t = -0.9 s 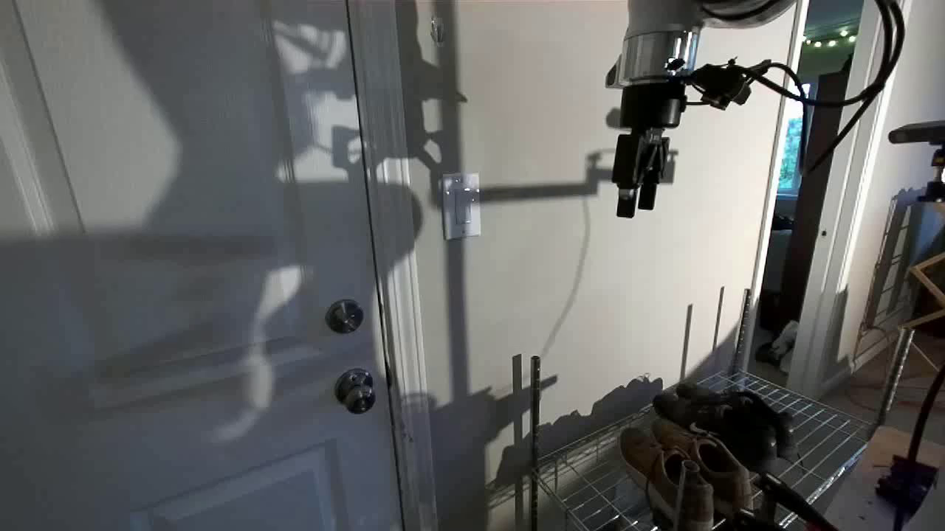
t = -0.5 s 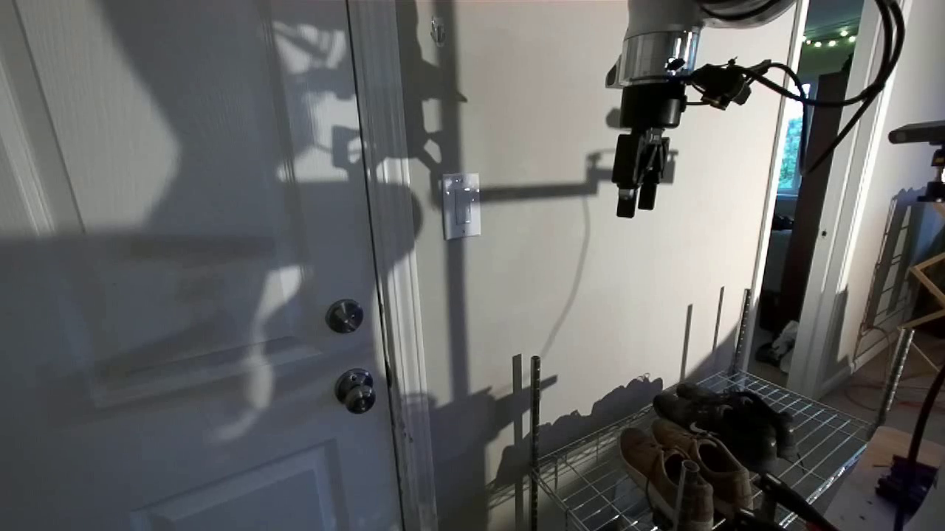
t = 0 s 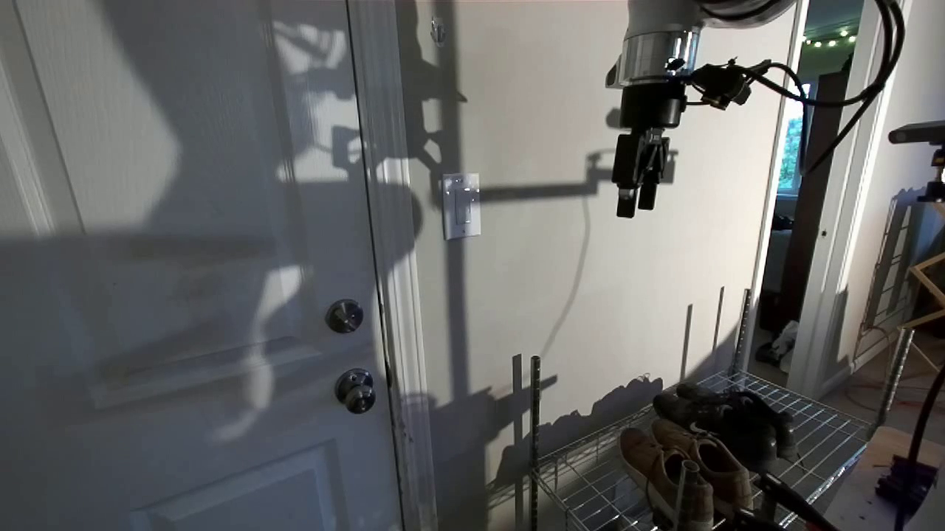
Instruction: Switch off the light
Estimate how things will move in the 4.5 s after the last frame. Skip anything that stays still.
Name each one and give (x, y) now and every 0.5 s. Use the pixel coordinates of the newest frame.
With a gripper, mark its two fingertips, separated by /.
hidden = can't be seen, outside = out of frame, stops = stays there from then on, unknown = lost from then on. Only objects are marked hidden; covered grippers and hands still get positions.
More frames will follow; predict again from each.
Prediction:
gripper: (646, 209)/(626, 217) (644, 213)/(627, 219) (612, 229)/(604, 232) (569, 240)/(568, 240) (536, 232)/(535, 233) (515, 226)/(513, 227) (506, 221)/(504, 222) (497, 216)/(495, 216) (477, 213)/(475, 214) (470, 203)/(469, 204)

